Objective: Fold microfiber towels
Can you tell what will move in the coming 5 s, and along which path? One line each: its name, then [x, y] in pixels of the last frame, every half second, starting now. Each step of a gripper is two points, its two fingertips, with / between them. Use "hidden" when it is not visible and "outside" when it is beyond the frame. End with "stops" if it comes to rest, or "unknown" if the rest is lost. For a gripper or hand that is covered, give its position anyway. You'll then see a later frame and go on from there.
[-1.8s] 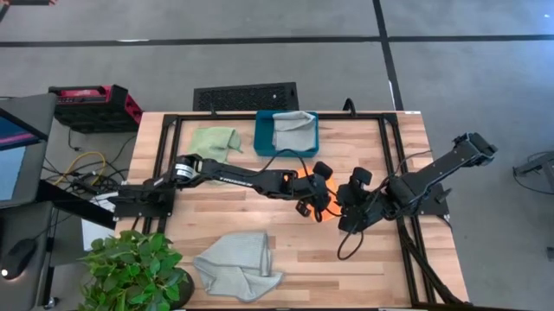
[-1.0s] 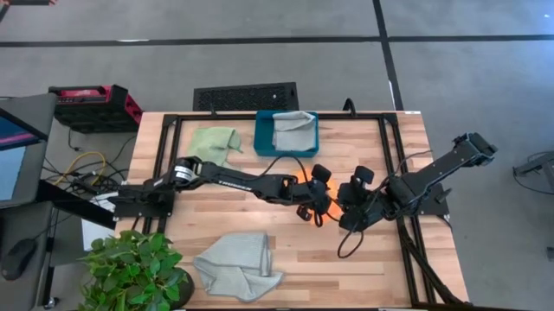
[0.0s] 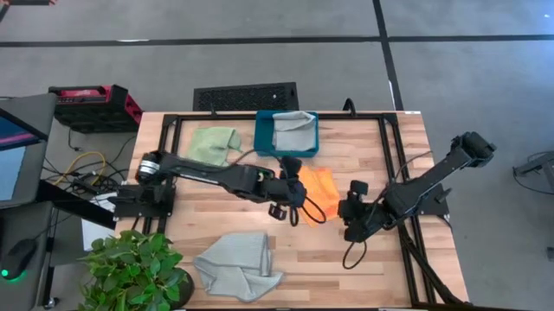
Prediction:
orange microfiber towel: [313, 194] [312, 194] [312, 194] [312, 194] [317, 193] [325, 191] [330, 189] stops
robot's left gripper: [300, 182]/[297, 190] [282, 183]/[281, 192] [273, 183]/[272, 191] [271, 183]/[271, 191] [271, 182]/[270, 191] [270, 182]/[270, 191] [270, 182]/[269, 191] [269, 180]/[270, 189] [269, 170]/[272, 178] [288, 164]/[290, 172] [300, 171]/[299, 178]
robot's right gripper: [338, 213]/[339, 204] [333, 205]/[335, 197] [332, 207]/[333, 198] [331, 205]/[332, 200] [342, 192]/[342, 191] [355, 180]/[355, 180] [357, 188]/[359, 185] [357, 188]/[364, 178] [361, 183]/[370, 172] [364, 176]/[374, 167] [360, 178]/[369, 168]

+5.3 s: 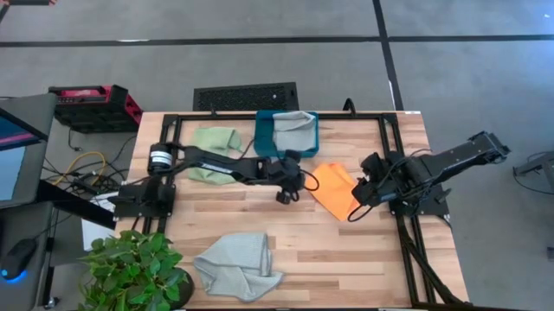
orange microfiber towel: [333, 189] [333, 189] [333, 189] [333, 189] [330, 188] [327, 186] [325, 186] [323, 186] [322, 186] [317, 182] [308, 173]
robot's left gripper: [305, 174]/[303, 181] [312, 185]/[309, 192] [309, 183]/[306, 189] [309, 181]/[306, 187] [307, 178]/[305, 183] [296, 180]/[296, 180] [293, 194]/[293, 194] [293, 196]/[293, 196] [291, 198]/[291, 198] [287, 195]/[287, 195] [279, 173]/[279, 173]
robot's right gripper: [358, 179]/[367, 169] [356, 179]/[366, 170] [355, 180]/[365, 170] [355, 180]/[364, 170] [354, 180]/[364, 170] [344, 194]/[351, 182] [334, 224]/[336, 211] [333, 219]/[335, 207] [333, 212]/[335, 202] [333, 204]/[333, 203] [330, 183]/[331, 183]

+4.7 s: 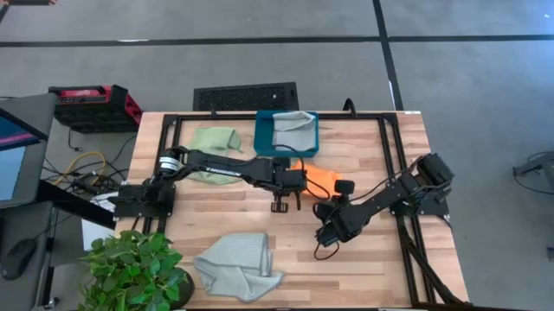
orange microfiber towel: [315, 180] [304, 169] [294, 154] [289, 140] [289, 137] [288, 133] stops
robot's left gripper: [286, 187]/[286, 187] [273, 164]/[273, 164] [261, 140]/[261, 140] [260, 120]/[260, 120] [261, 116]/[261, 116] [265, 114]/[265, 114] [262, 108]/[265, 114] [264, 107]/[268, 115] [257, 146]/[261, 155] [245, 220]/[247, 231] [233, 257]/[232, 268]
robot's right gripper: [334, 197]/[334, 196] [327, 173]/[327, 173] [314, 148]/[314, 147] [313, 124]/[313, 123] [312, 120]/[312, 119] [311, 120]/[311, 119] [307, 122]/[310, 116] [311, 119]/[317, 107] [314, 146]/[317, 132] [316, 175]/[317, 160] [319, 201]/[317, 185]

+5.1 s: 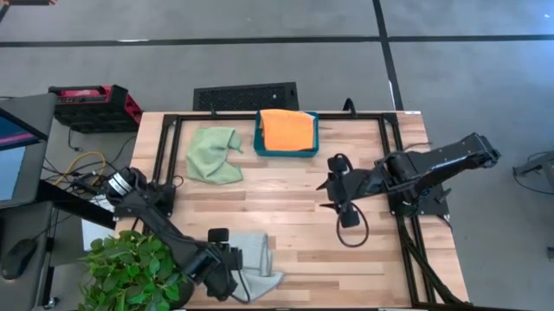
gray microfiber towel: [238, 266] [239, 265] [240, 263] [241, 261] [241, 261] [242, 261] [242, 260] [246, 257] [254, 248] [261, 239] [261, 237]
robot's left gripper: [229, 255]/[229, 266] [232, 259]/[232, 269] [229, 254]/[230, 264] [230, 246]/[231, 255] [234, 240]/[235, 249] [233, 242]/[234, 252] [234, 245]/[234, 246] [238, 227]/[238, 227] [244, 211]/[244, 211] [249, 198]/[249, 198] [251, 192]/[251, 192]
robot's right gripper: [321, 205]/[317, 189] [320, 205]/[317, 188] [319, 202]/[316, 186] [319, 202]/[316, 186] [319, 202]/[316, 186] [319, 202]/[316, 186] [319, 202]/[316, 186] [307, 213]/[303, 197] [280, 228]/[275, 214] [277, 227]/[275, 212] [274, 226]/[275, 210]

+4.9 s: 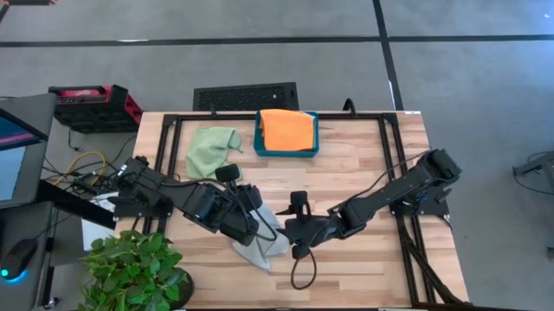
gray microfiber towel: [261, 237] [261, 236] [261, 232] [264, 220] [269, 206] [273, 200] [280, 205] [289, 206] [302, 185] [297, 157] [298, 176]
robot's left gripper: [251, 192]/[251, 192] [251, 191]/[251, 191] [253, 191]/[253, 191] [262, 187]/[262, 187] [266, 177]/[266, 177] [269, 173]/[269, 173] [262, 172]/[262, 172] [256, 184]/[256, 184] [255, 165]/[255, 165] [250, 131]/[250, 131] [243, 176]/[243, 176]
robot's right gripper: [277, 229]/[276, 213] [273, 223]/[275, 208] [271, 222]/[274, 207] [270, 222]/[274, 208] [271, 221]/[276, 207] [272, 219]/[277, 206] [285, 217]/[285, 216] [319, 199]/[319, 199] [340, 169]/[341, 168] [338, 139]/[338, 138] [328, 190]/[329, 190]

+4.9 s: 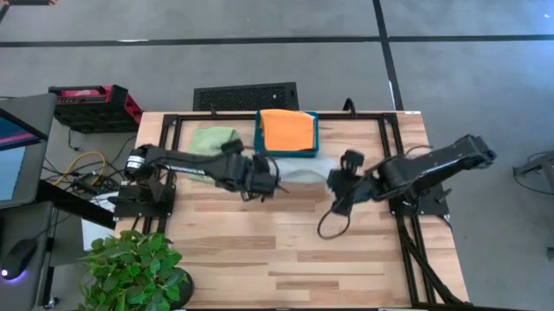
gray microfiber towel: [299, 171] [296, 196] [294, 207] [293, 212] [293, 214] stops
robot's left gripper: [246, 165]/[246, 165] [245, 213]/[245, 213] [244, 236]/[244, 236] [245, 237]/[245, 238] [244, 237]/[246, 244] [255, 217]/[257, 224] [255, 193]/[258, 200] [257, 228]/[258, 236] [258, 253]/[257, 260] [262, 238]/[260, 244] [260, 242]/[260, 243]
robot's right gripper: [330, 179]/[330, 179] [329, 228]/[329, 227] [328, 247]/[328, 247] [325, 249]/[325, 245] [327, 247]/[328, 237] [324, 218]/[326, 208] [314, 209]/[316, 201] [317, 217]/[319, 209] [314, 219]/[316, 211] [315, 222]/[316, 213] [317, 227]/[318, 218]

